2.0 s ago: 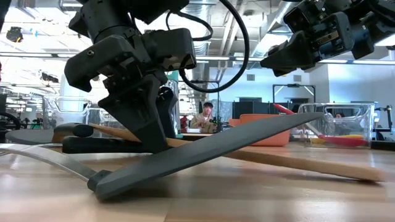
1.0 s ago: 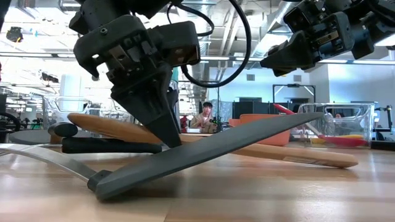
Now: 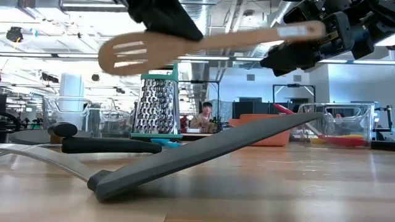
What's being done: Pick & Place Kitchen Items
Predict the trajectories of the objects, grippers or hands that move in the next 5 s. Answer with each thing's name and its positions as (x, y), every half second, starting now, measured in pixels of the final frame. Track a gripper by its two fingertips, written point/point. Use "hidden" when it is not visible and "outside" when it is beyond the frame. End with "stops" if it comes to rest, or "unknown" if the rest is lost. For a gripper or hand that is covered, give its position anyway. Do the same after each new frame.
wooden slotted spoon: (204, 44) (173, 9) (135, 7) (107, 45) (97, 84) (94, 110) (99, 120) stops
robot's left gripper: (198, 36)/(198, 36) (170, 4)/(170, 4) outside (106, 45)/(106, 45) (109, 80)/(109, 80) (99, 106)/(99, 106) (94, 111)/(98, 112) (110, 95)/(117, 94) (125, 72)/(128, 71) (139, 44)/(139, 44) (149, 28)/(149, 28)

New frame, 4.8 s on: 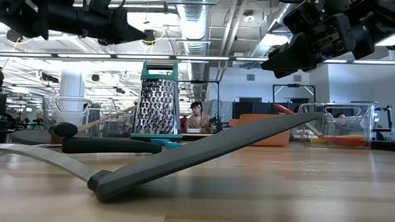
robot's left gripper: (146, 36)/(146, 36) outside outside (123, 26)/(123, 26) (130, 51)/(130, 51) (115, 103)/(115, 103) (107, 107)/(109, 107) (106, 119)/(116, 118) stops
robot's right gripper: (262, 67)/(262, 67) (262, 66)/(262, 66) (260, 60)/(260, 60) (260, 41)/(260, 41) (261, 42)/(261, 42) (264, 53)/(264, 53) stops

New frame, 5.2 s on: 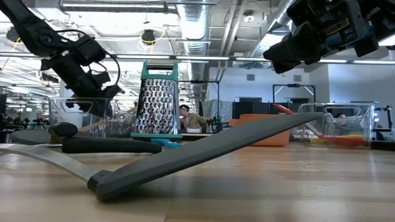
wooden slotted spoon: (101, 123) (102, 123) (102, 122) (101, 121) (101, 121) (101, 121) (101, 121) (101, 121) (103, 103) (106, 72) (113, 43)
robot's left gripper: (106, 120)/(113, 120) (112, 118)/(112, 118) (114, 102)/(114, 102) (120, 118)/(120, 118) (120, 108)/(122, 108) (112, 103)/(120, 105) (105, 118)/(118, 119) (106, 124)/(113, 125) (109, 127)/(111, 128) (116, 92)/(117, 93) (128, 40)/(129, 39)
robot's right gripper: (264, 56)/(264, 56) (264, 56)/(264, 56) (265, 58)/(265, 58) (268, 66)/(268, 66) (269, 67)/(269, 67) (270, 70)/(270, 70) (270, 70)/(270, 70) (270, 70)/(270, 70) (270, 70)/(270, 70) (270, 70)/(270, 70) (268, 65)/(268, 65)

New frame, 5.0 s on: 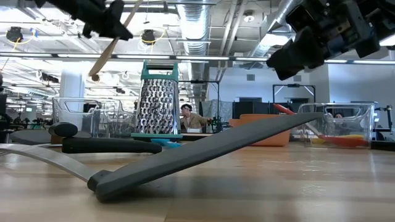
wooden slotted spoon: (114, 41) (157, 36) (192, 36) (203, 42) (204, 40) (205, 38) (207, 37) (210, 40) (211, 41) (223, 43) (246, 49)
robot's left gripper: (130, 38)/(131, 38) (171, 18)/(173, 18) (218, 20)/(220, 19) (223, 23)/(225, 22) (224, 20)/(226, 19) (227, 17)/(229, 16) (229, 16)/(231, 15) (230, 17)/(231, 16) (229, 16)/(233, 13) (225, 11)/(234, 3) outside
robot's right gripper: (267, 64)/(267, 64) outside outside (253, 7)/(253, 7) outside outside/(226, 1) outside/(223, 2) outside outside outside (240, 11)/(241, 11)

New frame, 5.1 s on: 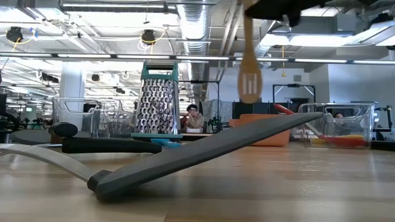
wooden slotted spoon: (249, 49) (292, 49) (312, 84) (309, 107) (311, 121) (308, 126) stops
robot's left gripper: outside outside outside outside outside outside (184, 9)/(186, 5) (188, 8)/(188, 7) outside (118, 17)/(118, 17) (126, 29)/(126, 29)
robot's right gripper: (245, 14)/(245, 14) (287, 28)/(288, 28) (305, 64)/(306, 64) (300, 91)/(301, 92) (295, 92)/(302, 95) (286, 31)/(286, 37) (287, 26)/(287, 26) outside (256, 14)/(256, 14) (236, 32)/(236, 32) (230, 48)/(230, 48)

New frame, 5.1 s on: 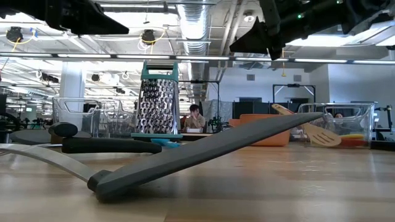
robot's left gripper: (128, 31)/(128, 31) (125, 31)/(125, 31) (115, 27)/(115, 27) (97, 59)/(97, 59) (68, 74)/(68, 74) (77, 93)/(76, 93) (87, 90)/(74, 94) (92, 89)/(65, 94) (93, 89)/(64, 94) (126, 53)/(105, 52) (118, 87)/(91, 86)
robot's right gripper: (230, 49)/(230, 49) (230, 49)/(230, 49) (228, 46)/(228, 46) (229, 44)/(229, 44) (230, 40)/(230, 40) (233, 49)/(233, 49) (233, 49)/(233, 49) (233, 50)/(233, 50) (234, 51)/(234, 51) (234, 52)/(234, 52) (236, 57)/(236, 57)

